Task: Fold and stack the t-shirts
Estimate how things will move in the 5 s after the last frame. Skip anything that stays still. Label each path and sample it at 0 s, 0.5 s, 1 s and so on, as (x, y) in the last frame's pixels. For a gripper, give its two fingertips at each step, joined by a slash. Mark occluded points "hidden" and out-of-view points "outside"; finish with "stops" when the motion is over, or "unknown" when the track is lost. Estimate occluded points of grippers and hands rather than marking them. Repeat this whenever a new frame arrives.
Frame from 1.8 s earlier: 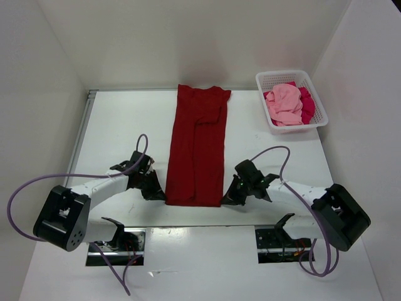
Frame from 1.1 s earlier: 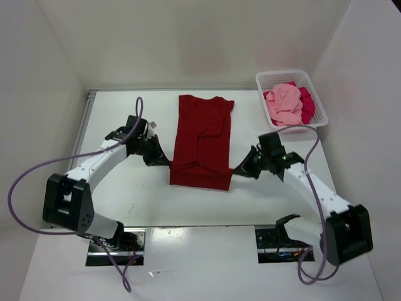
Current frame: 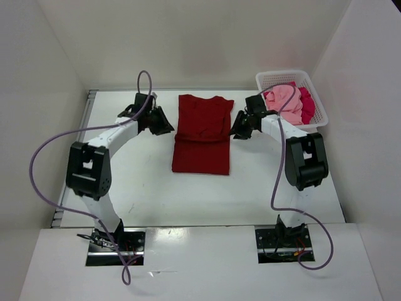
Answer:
dark red t-shirt: (203, 135) (203, 135) (201, 138) (200, 140) (200, 140) (200, 143) (204, 154) (208, 151) (211, 140) (211, 139) (206, 146)
robot's left gripper: (171, 131)/(174, 130) (185, 167)/(187, 166) (176, 168)/(183, 165) (166, 178)/(173, 174) (169, 178)/(173, 176) (171, 177)/(171, 177) (165, 190)/(165, 190) (180, 135)/(180, 135) (189, 117)/(189, 117) (187, 122)/(192, 119) (189, 153)/(194, 151)
robot's right gripper: (229, 135)/(233, 137) (200, 146)/(200, 146) (209, 152)/(209, 152) (222, 179)/(222, 179) (223, 175)/(231, 179) (223, 180)/(223, 180) (225, 203)/(225, 203) (238, 146)/(238, 146) (241, 130)/(241, 130) (236, 124)/(236, 124) (228, 157)/(228, 157)

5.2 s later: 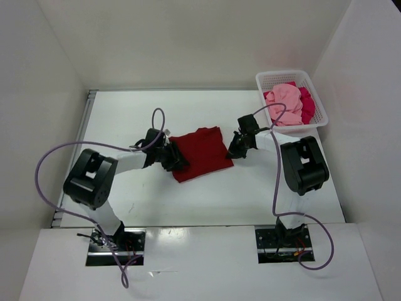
dark red t-shirt: (200, 154) (202, 152) (203, 150) (149, 119) (111, 112) (102, 113) stops
light pink t-shirt: (284, 105) (284, 105) (284, 105) (284, 105) (284, 105) (284, 105) (284, 105) (285, 104) (280, 88) (247, 79) (210, 146)
robot's left gripper: (183, 167)/(188, 163) (159, 164)/(173, 155) (180, 155)/(181, 155) (136, 110)/(136, 110) (100, 137)/(107, 122) (132, 135)/(139, 127) (176, 154)/(185, 150) (176, 157)/(186, 153) (173, 148)/(184, 142) (143, 136)/(151, 125) (136, 137)/(145, 127)
robot's right gripper: (226, 157)/(226, 157) (222, 149)/(226, 151) (221, 144)/(225, 146) (223, 147)/(227, 149) (219, 146)/(232, 152) (250, 105)/(252, 106) (284, 106)/(297, 114) (286, 105)/(287, 106) (293, 68)/(293, 68) outside (229, 100)/(231, 104)

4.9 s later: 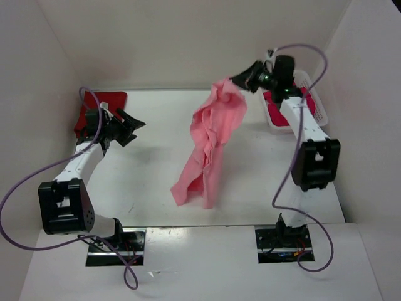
light pink t-shirt: (210, 143) (211, 159) (211, 158) (186, 140) (179, 134) (179, 135) (179, 135) (179, 135) (183, 136) (189, 138) (189, 138)
robot's left gripper: (136, 135)/(144, 124) (160, 169)/(173, 164) (181, 176)/(181, 176) (150, 134)/(150, 134) (132, 119)/(145, 108) (111, 137)/(118, 128) (117, 141)/(123, 133) (119, 138)/(126, 130) (128, 137)/(131, 133) (120, 143)/(127, 134) (127, 139)/(132, 134)
robot's right gripper: (230, 78)/(230, 78) (243, 119)/(246, 121) (228, 143)/(237, 146) (233, 143)/(233, 143) (242, 157)/(251, 163) (236, 167)/(240, 169) (223, 174)/(228, 177) (224, 170)/(224, 170) (233, 157)/(233, 157) (256, 154)/(256, 154) (250, 160)/(250, 160)

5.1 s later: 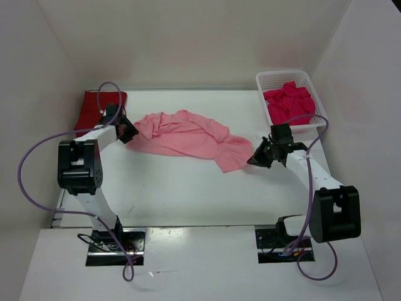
light pink t-shirt: (189, 139) (189, 139) (189, 139) (189, 139) (189, 139) (189, 136) (184, 117) (185, 104) (186, 93) (183, 70) (188, 120)
robot's left gripper: (132, 138)/(137, 133) (128, 139)/(134, 135) (129, 137)/(134, 134) (130, 136)/(134, 133) (132, 137)/(133, 136) (130, 123)/(130, 123) (93, 76)/(93, 76) (87, 50)/(87, 50) (104, 55)/(104, 55) (91, 54)/(91, 54) (120, 147)/(120, 147)
robot's right gripper: (248, 162)/(248, 162) (247, 163)/(247, 163) (246, 164)/(246, 164) (246, 163)/(246, 163) (245, 163)/(245, 163) (245, 154)/(245, 154) (274, 69)/(274, 69) (299, 14)/(299, 14) (259, 31)/(259, 31) (272, 41)/(272, 41) (256, 147)/(256, 147)

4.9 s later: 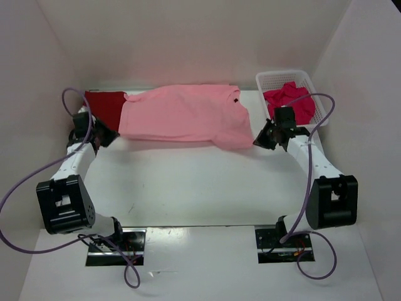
light pink t-shirt: (187, 117) (190, 131) (189, 132) (187, 127) (185, 126) (185, 125) (185, 125) (191, 133) (196, 141) (200, 147) (200, 147)
robot's left gripper: (118, 133)/(118, 133) (120, 155)/(120, 155) (121, 154)/(121, 154) (119, 142)/(119, 142) (112, 141)/(117, 134) (124, 161)/(128, 155) (128, 154)/(128, 154) (126, 155)/(126, 155) (131, 171)/(131, 171) (124, 169)/(132, 157) (156, 161)/(157, 160)
robot's right gripper: (254, 142)/(254, 142) (257, 162)/(257, 162) (251, 136)/(251, 136) (246, 111)/(246, 111) (239, 106)/(245, 109) (249, 141)/(256, 145) (252, 143)/(253, 143) (256, 147)/(256, 147) (266, 162)/(266, 162) (266, 162)/(269, 163) (233, 167)/(233, 167)

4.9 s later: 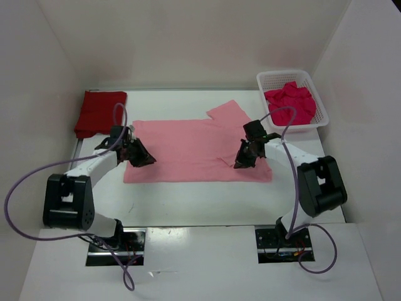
robot's left gripper: (153, 161)/(154, 160) (155, 163)/(157, 161) (153, 165)/(156, 164) (153, 166)/(155, 164) (156, 160)/(159, 158) (159, 172)/(161, 170) (149, 165)/(154, 162) (140, 140)/(144, 136) (138, 132)/(143, 127) (129, 125)/(134, 119) (126, 125)/(132, 120)
robot's right gripper: (235, 167)/(235, 167) (233, 165)/(233, 165) (234, 165)/(234, 165) (227, 152)/(227, 152) (227, 147)/(227, 147) (226, 166)/(226, 166) (223, 155)/(223, 155) (217, 147)/(219, 148) (232, 152)/(232, 152) (225, 148)/(225, 148) (223, 149)/(225, 149)

